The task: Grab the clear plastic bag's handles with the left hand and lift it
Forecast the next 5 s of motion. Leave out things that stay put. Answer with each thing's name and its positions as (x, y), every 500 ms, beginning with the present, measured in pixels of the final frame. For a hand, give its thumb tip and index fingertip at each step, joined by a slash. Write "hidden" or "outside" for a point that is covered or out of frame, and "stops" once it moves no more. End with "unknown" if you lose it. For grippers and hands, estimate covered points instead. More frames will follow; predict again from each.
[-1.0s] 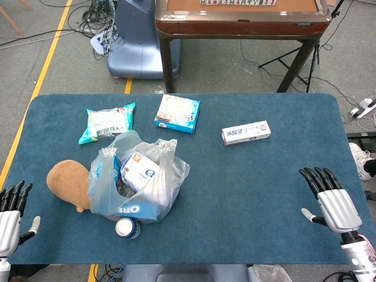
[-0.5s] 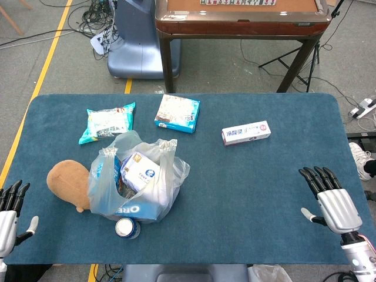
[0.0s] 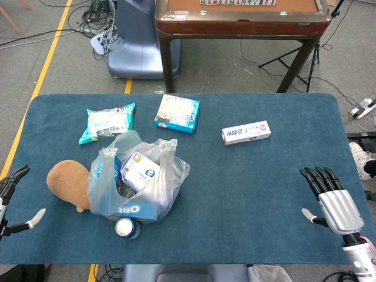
clear plastic bag of groceries: (138, 179) (138, 179) (138, 179) (138, 179) (140, 179) (141, 178) (147, 181) (153, 182) (157, 184) (158, 186) (155, 186)
left robot hand: (45, 209)/(29, 169) (66, 207)/(69, 163) (92, 201)/(95, 159) (110, 195)/(123, 159) (132, 191)/(136, 159) (149, 182)/(149, 159) (165, 173)/(165, 157) (182, 175)/(180, 160) (197, 184)/(192, 172) (202, 178)/(193, 177) (195, 174)/(185, 171)
right robot hand: (303, 209)/(300, 170) (304, 210)/(302, 171) (308, 210)/(306, 171) (310, 211)/(310, 172) (313, 211)/(313, 172) (315, 211)/(315, 172) (317, 211)/(318, 172) stops

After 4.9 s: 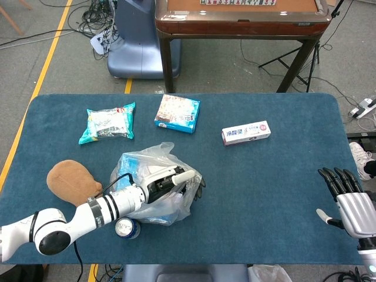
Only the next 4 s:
clear plastic bag of groceries: (155, 186) (153, 185) (158, 187) (161, 184) (162, 187) (165, 188) (164, 190) (160, 187) (175, 181)
left robot hand: (195, 173)/(186, 172) (194, 177)/(180, 167) (201, 188)/(186, 168) (197, 173)/(184, 162) (203, 193)/(186, 167) (197, 192)/(179, 165) (197, 193)/(177, 166) (187, 177)/(166, 155) (169, 155)/(145, 136)

